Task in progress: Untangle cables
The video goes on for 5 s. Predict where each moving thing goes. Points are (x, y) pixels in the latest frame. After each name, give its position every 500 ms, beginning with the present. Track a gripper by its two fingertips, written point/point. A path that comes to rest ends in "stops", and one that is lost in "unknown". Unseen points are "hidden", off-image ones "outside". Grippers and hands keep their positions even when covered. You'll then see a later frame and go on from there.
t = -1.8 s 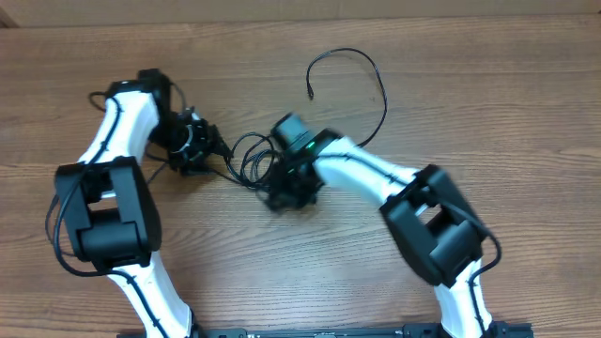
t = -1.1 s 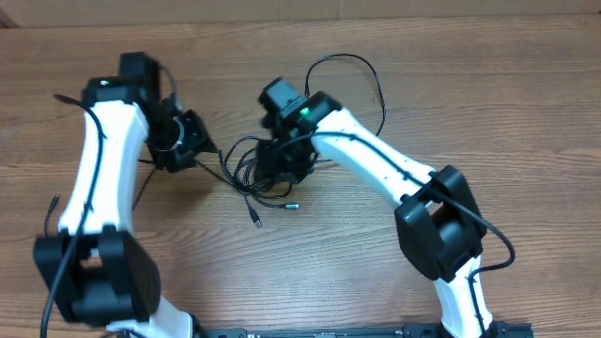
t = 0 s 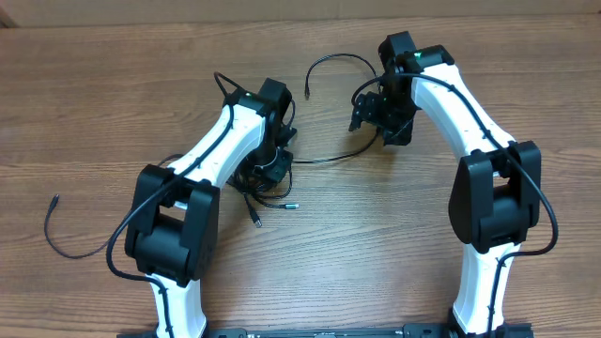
black cable: (302, 141) (302, 141) (302, 141) (303, 141) (303, 140) (303, 138) (304, 130) (316, 135) (335, 152) stops
robot's left gripper: (262, 177)/(276, 183) (268, 177)/(282, 183) (268, 178)/(278, 182) (271, 183)/(273, 184) (271, 182)/(271, 182) (271, 182)/(271, 182) (272, 183)/(273, 183) (276, 184)/(276, 184) (267, 181)/(296, 191) (277, 157)/(292, 160) (278, 180)/(288, 183)
robot's right gripper: (351, 131)/(383, 142) (351, 131)/(382, 142) (341, 137)/(368, 148) (305, 153)/(332, 169) (299, 151)/(322, 175) (310, 159)/(313, 164) (342, 135)/(342, 135) (389, 89)/(389, 89) (403, 87)/(422, 98) (402, 98)/(421, 109) (401, 99)/(421, 111)

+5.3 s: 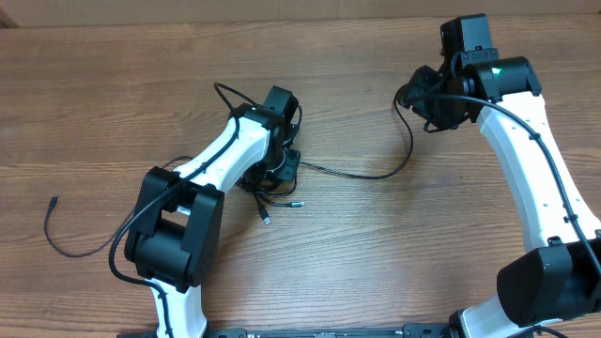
black cable: (337, 156) (337, 156) (334, 154) (334, 154) (334, 155) (334, 153) (337, 146) (340, 141) (342, 138) stops
black cable: (183, 195) (183, 195) (182, 196) (182, 196) (182, 196) (183, 195) (185, 193) (187, 192) (189, 194) (198, 194) (212, 191)
robot's left gripper: (277, 177)/(282, 178) (274, 184)/(278, 185) (273, 178)/(280, 180) (270, 180)/(281, 183) (274, 186)/(275, 186) (285, 180)/(285, 181) (279, 161)/(279, 161) (284, 160)/(284, 160) (284, 163)/(284, 163) (269, 164)/(291, 164) (270, 145)/(290, 140)
robot's right gripper: (401, 100)/(421, 112) (401, 101)/(421, 113) (398, 102)/(417, 114) (398, 103)/(417, 114) (379, 107)/(405, 124) (327, 128)/(356, 146) (325, 128)/(352, 154) (301, 123)/(326, 149) (304, 135)/(311, 144) (329, 121)/(329, 121) (313, 122)/(313, 122)

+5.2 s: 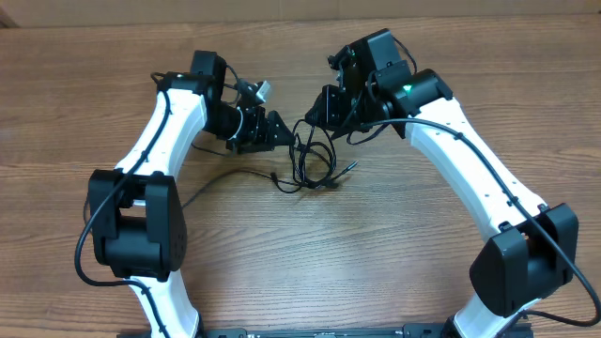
black cable: (338, 134) (337, 134) (337, 136) (326, 129) (332, 146) (336, 146) (336, 145) (334, 143) (337, 136) (341, 127) (342, 125)
black cable: (218, 190) (216, 190) (214, 193) (205, 188) (199, 195) (197, 196) (196, 194) stops
robot's left gripper: (276, 147)/(295, 141) (288, 150)/(309, 144) (302, 157)/(304, 156) (274, 163)/(274, 163) (261, 180)/(263, 180) (258, 182)/(281, 171) (268, 171)/(269, 170) (270, 159)/(270, 159) (279, 155)/(279, 155) stops
robot's right gripper: (309, 119)/(309, 119) (305, 119)/(305, 119) (305, 119)/(305, 119) (322, 104)/(322, 104) (368, 63)/(368, 63) (354, 91)/(363, 93) (315, 130)/(330, 130) (296, 148)/(314, 148) (293, 163)/(312, 162) (305, 155)/(328, 156) (304, 153)/(329, 155)

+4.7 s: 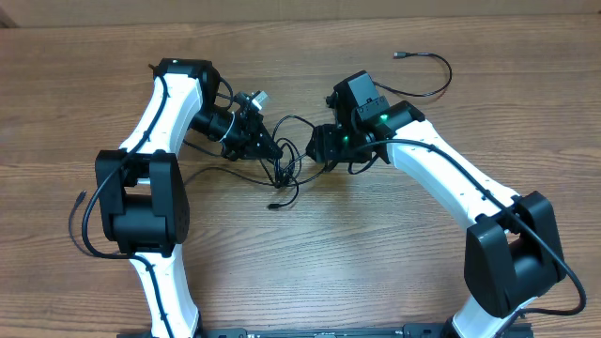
black cable: (343, 124) (342, 125) (342, 125) (348, 126) (356, 128) (355, 128) (356, 128) (354, 127) (348, 127) stops
black cable: (196, 191) (196, 191) (195, 191) (206, 192) (223, 195) (223, 194) (223, 194) (220, 196) stops
robot's left gripper: (282, 155)/(282, 155) (280, 157)/(280, 157) (280, 157)/(280, 157) (276, 161)/(278, 160) (275, 161)/(277, 160) (286, 165)/(291, 162) (284, 170)/(295, 160) (301, 171)/(304, 169) (266, 178)/(266, 178) (207, 165)/(207, 165) (195, 181)/(203, 167)
robot's right gripper: (311, 152)/(335, 152) (297, 156)/(318, 162) (299, 160)/(312, 166) (313, 149)/(313, 149) (317, 137)/(317, 137) (316, 136)/(316, 136) (316, 136)/(316, 136) (317, 136)/(317, 136) (345, 130)/(345, 130) (370, 127)/(370, 127) (375, 129)/(375, 129)

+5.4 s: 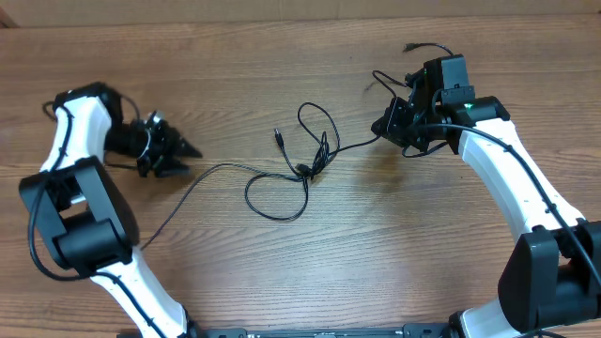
black cable: (349, 124) (349, 124) (349, 124) (346, 124) (334, 125) (321, 128) (320, 136) (322, 141) (321, 139) (320, 137) (305, 122)
black cable: (218, 199) (218, 199) (218, 199) (216, 199) (202, 197) (183, 192) (183, 193) (186, 195) (186, 195) (185, 194) (191, 192)
robot's left gripper: (193, 169)/(204, 155) (268, 150)/(296, 137) (299, 142)/(332, 130) (312, 145)/(314, 145) (255, 161)/(255, 161) (207, 171)/(211, 169) (196, 180)/(232, 162) (221, 175)/(240, 166) (230, 185)/(241, 182) (223, 173)/(224, 173) (198, 125)/(198, 125)
robot's right gripper: (375, 129)/(375, 129) (375, 129)/(375, 129) (375, 129)/(375, 129) (375, 129)/(375, 129) (386, 128)/(386, 128) (399, 130)/(399, 130) (398, 130)/(398, 130) (390, 131)/(390, 131) (390, 131)/(390, 131) (393, 131)/(393, 131) (398, 131)/(398, 131)

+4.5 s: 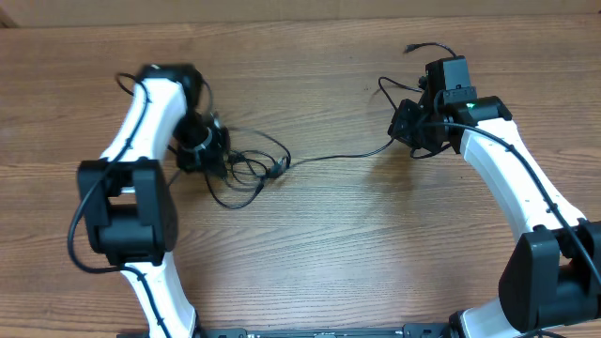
black cable: (320, 137) (305, 122) (288, 109) (287, 111) (359, 132) (355, 131) stops
black cable: (185, 194) (191, 192) (194, 190) (193, 192) (212, 200) stops
robot's left gripper: (223, 173)/(224, 173) (198, 125)/(198, 125) (152, 99)/(152, 99) (104, 103)/(104, 103) (105, 123)/(105, 123) (210, 142)/(224, 131) (270, 161)/(285, 161) (283, 181)/(295, 182) (283, 177)/(300, 178) (285, 177)/(300, 178) (288, 174)/(300, 174)
robot's right gripper: (393, 131)/(393, 131) (398, 131)/(398, 131) (401, 130)/(401, 130) (419, 126)/(419, 126) (432, 131)/(432, 131) (403, 131)/(410, 135) (401, 131)/(408, 135) (401, 132)/(408, 135) (402, 132)/(407, 135) (402, 132)/(407, 134) (380, 132)/(395, 141)

